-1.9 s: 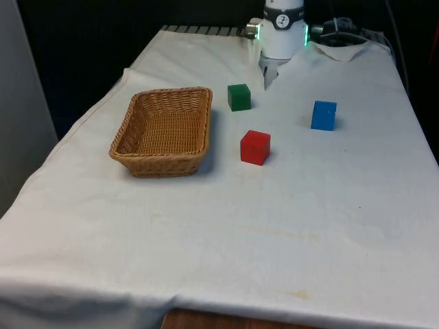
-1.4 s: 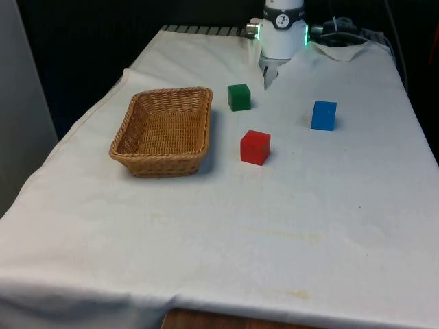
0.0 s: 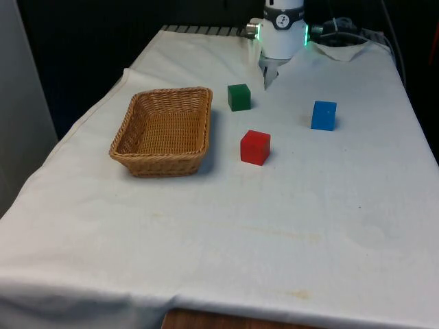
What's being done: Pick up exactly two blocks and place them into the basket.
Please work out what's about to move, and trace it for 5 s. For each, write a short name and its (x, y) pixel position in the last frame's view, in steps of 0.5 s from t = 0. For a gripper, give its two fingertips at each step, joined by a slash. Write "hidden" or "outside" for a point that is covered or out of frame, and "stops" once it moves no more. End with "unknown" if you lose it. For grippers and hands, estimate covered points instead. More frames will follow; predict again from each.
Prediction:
green cube: (239, 97) (239, 97) (239, 97) (239, 97) (239, 97) (239, 97) (239, 97) (239, 97) (241, 97) (241, 93) (243, 82)
black two-finger gripper: (226, 8)/(272, 4) (227, 21)/(271, 18) (229, 37)/(271, 34) (230, 54)/(271, 50) (228, 68)/(267, 65) (223, 80)/(261, 78) (224, 89)/(260, 89) (222, 94)/(259, 94) (230, 97)/(252, 97) (230, 93)/(253, 93) (231, 82)/(255, 82)

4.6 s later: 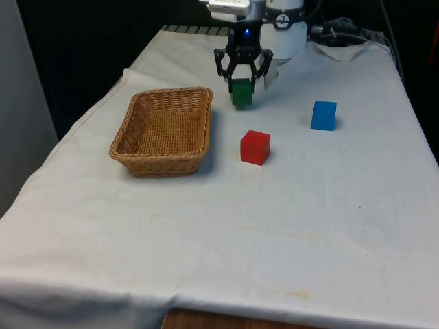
green cube: (241, 92) (244, 80) (232, 73) (220, 66) (207, 67) (193, 79) (179, 91) (180, 101) (180, 112) stops
black two-finger gripper: (230, 92)/(253, 92) (231, 80)/(255, 80) (219, 72)/(244, 73) (206, 65)/(234, 66) (193, 66)/(221, 67) (180, 79)/(206, 80) (166, 92)/(191, 93) (166, 101)/(192, 102) (158, 97)/(200, 97) (154, 88)/(196, 89) (171, 73)/(216, 74)

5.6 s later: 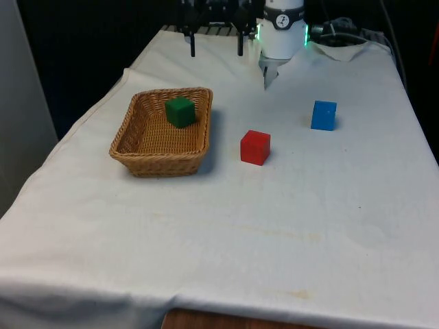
red cube: (255, 147) (255, 147) (255, 147) (255, 147) (255, 147) (255, 147) (256, 147) (258, 148) (261, 148) (265, 132) (266, 111)
black two-finger gripper: (193, 56)/(240, 55) (212, 60)/(260, 59) (232, 82)/(279, 80) (240, 101)/(287, 100) (240, 116)/(287, 117) (240, 133)/(286, 134) (239, 144)/(283, 147) (243, 150)/(279, 153) (247, 152)/(276, 154) (250, 137)/(279, 139) (251, 117)/(281, 118)

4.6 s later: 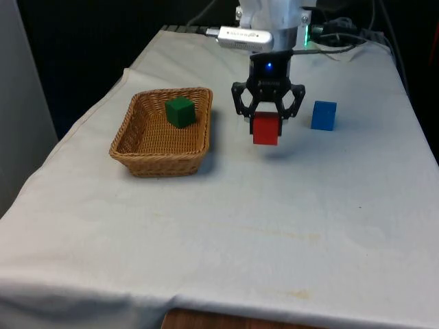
red cube: (265, 128) (266, 107) (255, 93) (225, 99) (195, 104) (174, 110) (167, 125) (165, 142) stops
black two-finger gripper: (251, 134)/(280, 135) (251, 113)/(281, 114) (239, 99)/(270, 100) (209, 104)/(240, 107) (179, 108)/(211, 112) (158, 114)/(189, 119) (154, 129)/(182, 134) (151, 134)/(185, 141) (145, 126)/(190, 134) (149, 108)/(195, 116) (167, 94)/(215, 100)

